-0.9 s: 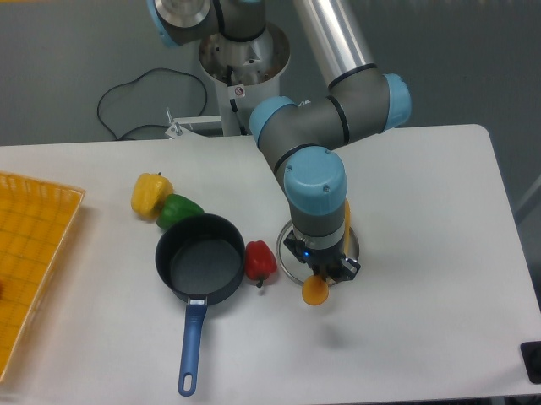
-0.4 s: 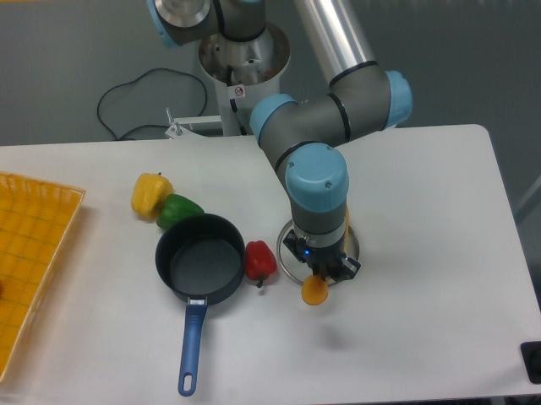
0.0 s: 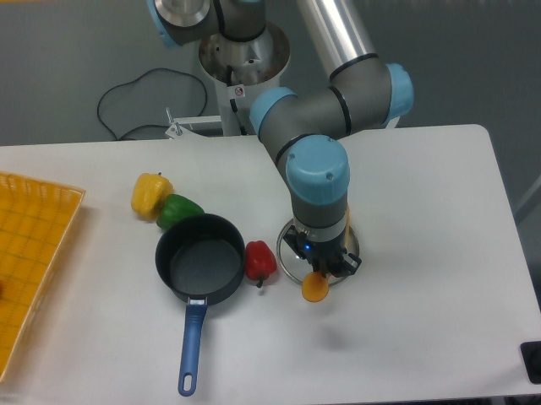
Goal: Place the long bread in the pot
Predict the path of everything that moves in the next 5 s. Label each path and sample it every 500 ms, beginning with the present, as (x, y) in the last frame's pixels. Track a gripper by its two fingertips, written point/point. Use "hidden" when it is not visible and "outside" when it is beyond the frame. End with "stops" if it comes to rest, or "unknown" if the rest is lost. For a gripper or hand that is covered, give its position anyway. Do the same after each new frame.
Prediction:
long bread: (327, 248) (303, 242) (267, 236) (229, 235) (214, 243) (211, 256) (211, 266) (207, 270) (202, 273) (197, 275) (194, 276)
gripper: (326, 274)/(322, 272) (310, 265)/(305, 262) (267, 266)/(262, 264) (238, 260)/(232, 259) (221, 269)/(215, 267) (224, 281)/(218, 280) (226, 290)/(218, 289) (221, 294)/(212, 292) (217, 299)/(206, 297) (208, 301)/(196, 299) (203, 300)/(191, 297)

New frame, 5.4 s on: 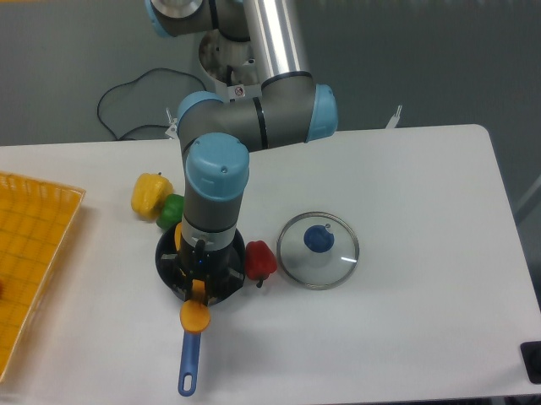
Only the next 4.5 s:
long bread: (192, 277) (196, 279) (200, 281) (201, 281) (201, 281) (202, 283) stops
gripper: (207, 305)/(188, 300) (207, 309)/(188, 304) (211, 310)/(193, 304) (212, 309)/(194, 303) (207, 310)/(188, 303) (224, 308)/(184, 294) (229, 306)/(182, 290) (246, 298)/(200, 276) (266, 292)/(222, 268) (307, 271)/(269, 243)

